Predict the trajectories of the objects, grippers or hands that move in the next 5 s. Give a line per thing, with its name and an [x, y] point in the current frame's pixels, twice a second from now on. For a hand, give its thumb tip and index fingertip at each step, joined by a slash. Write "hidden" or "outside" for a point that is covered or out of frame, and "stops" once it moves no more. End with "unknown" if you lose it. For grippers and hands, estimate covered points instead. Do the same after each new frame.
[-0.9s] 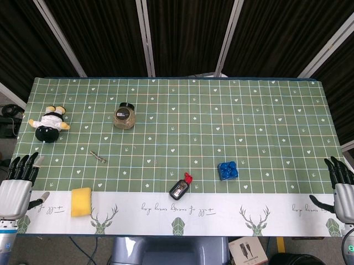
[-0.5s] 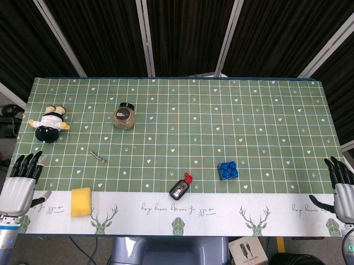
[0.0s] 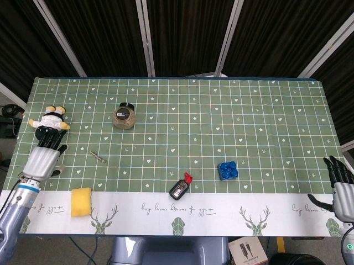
small metal clip: [98, 157] [98, 157] [98, 157] [98, 157] [99, 156] [99, 154] [107, 149] [118, 146] hidden hidden hidden
left robot hand: [63, 166]/[65, 148] [75, 155]/[81, 141] [84, 155]/[90, 144] [90, 157]/[95, 150] [92, 157]/[95, 151] [93, 154]/[96, 149] [102, 149]/[106, 144] [123, 149]/[127, 144] [142, 155]/[147, 152] [147, 158]/[153, 156] [152, 161]/[157, 158]
right robot hand: [309, 195]/[324, 158] [310, 194]/[327, 159] [311, 194]/[329, 159] stops

